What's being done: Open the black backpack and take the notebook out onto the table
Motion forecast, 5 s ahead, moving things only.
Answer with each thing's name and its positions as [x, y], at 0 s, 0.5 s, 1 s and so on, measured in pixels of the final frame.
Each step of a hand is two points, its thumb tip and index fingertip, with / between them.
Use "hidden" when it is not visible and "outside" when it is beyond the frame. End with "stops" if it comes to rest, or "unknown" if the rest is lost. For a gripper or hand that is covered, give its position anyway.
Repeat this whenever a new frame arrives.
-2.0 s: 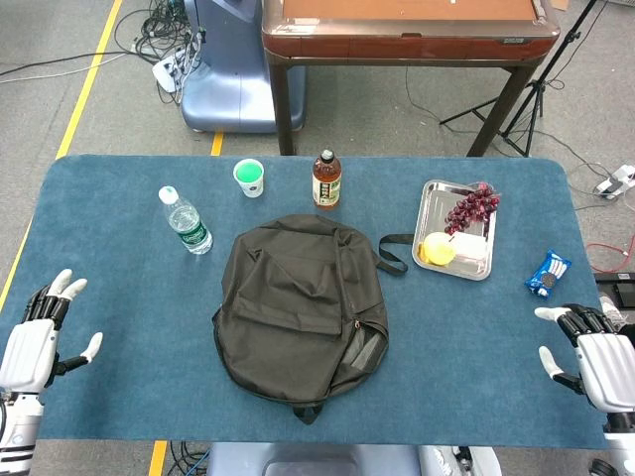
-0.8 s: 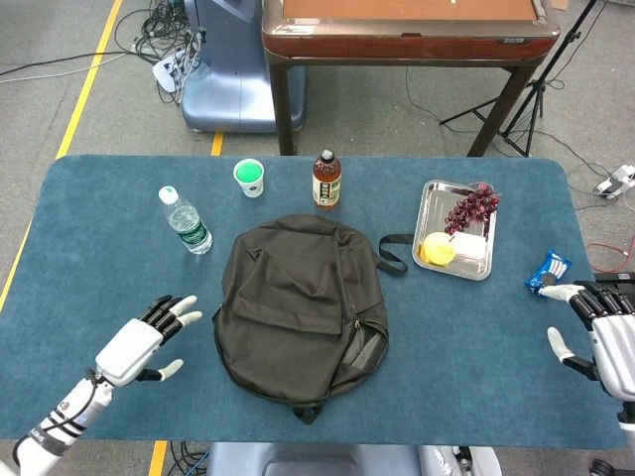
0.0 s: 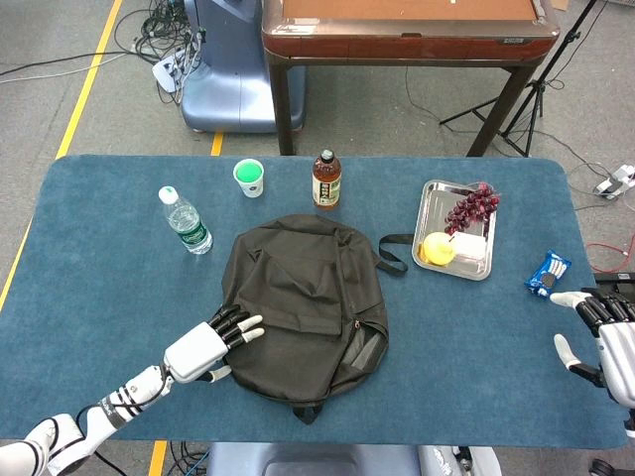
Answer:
left robot hand: [231, 368]/[263, 331] [248, 363]/[274, 328] [252, 344]/[265, 329] [242, 309]/[257, 301] [252, 286]/[262, 275] [253, 268]/[259, 257] [245, 256]/[252, 247] stops
right robot hand: [557, 335]/[551, 297] [563, 338]/[558, 299] [566, 339]/[561, 300] [547, 344]/[539, 306] [503, 356]/[488, 320] [457, 369]/[437, 337] [408, 374]/[385, 347] [364, 371]/[341, 346] [339, 368]/[316, 341] [323, 368]/[301, 338] [320, 360]/[296, 328]

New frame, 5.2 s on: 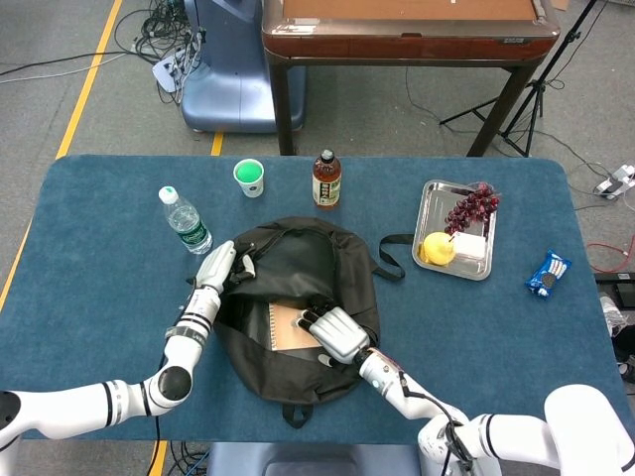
tan spiral notebook: [304, 314] [305, 311] [305, 311] [304, 309] [302, 305] [300, 298] [299, 293] [298, 291] [298, 292] [308, 299] [340, 306]
left robot hand: [246, 256]/[254, 247] [244, 256]/[252, 247] [242, 256]/[250, 247] [241, 256]/[249, 247] [240, 256]/[248, 247] [239, 255]/[247, 246] [239, 254]/[247, 245] [239, 253]/[247, 244] [238, 253]/[247, 245] [240, 260]/[249, 251] [246, 277]/[254, 262]
right robot hand: [319, 357]/[295, 324] [323, 351]/[298, 320] [320, 347]/[296, 316] [318, 342]/[295, 314] [314, 336]/[294, 311] [309, 327]/[291, 307] [306, 321]/[293, 303] [304, 314]/[295, 301] [305, 311]/[297, 300] [320, 311]/[311, 299] [357, 301]/[344, 291]

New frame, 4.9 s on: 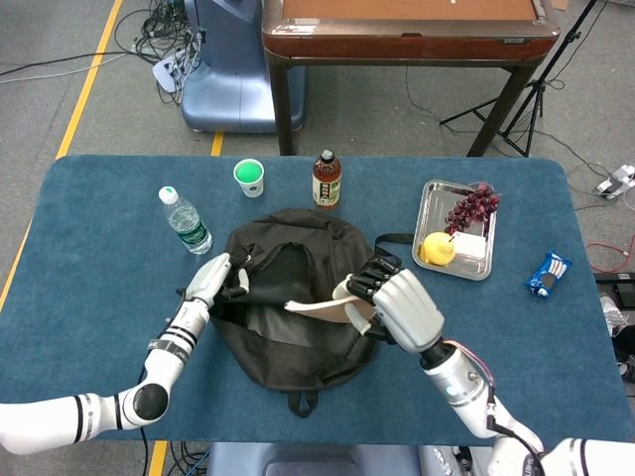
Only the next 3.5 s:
tan spiral notebook: [330, 306] [373, 306] [385, 308] [367, 315] [349, 301] [355, 294] stops
left robot hand: [242, 270]/[250, 258] [254, 304]/[262, 274] [242, 323]/[245, 271] [222, 314]/[221, 251] [211, 304]/[207, 240] [192, 300]/[184, 235] [153, 304]/[141, 242] [123, 312]/[109, 255]
right robot hand: [347, 305]/[334, 295] [392, 289]/[377, 278] [402, 288]/[388, 278] [380, 292]/[369, 283] [355, 272]/[346, 263] [379, 276]/[367, 220] [446, 298]/[438, 255] [490, 323]/[486, 300]

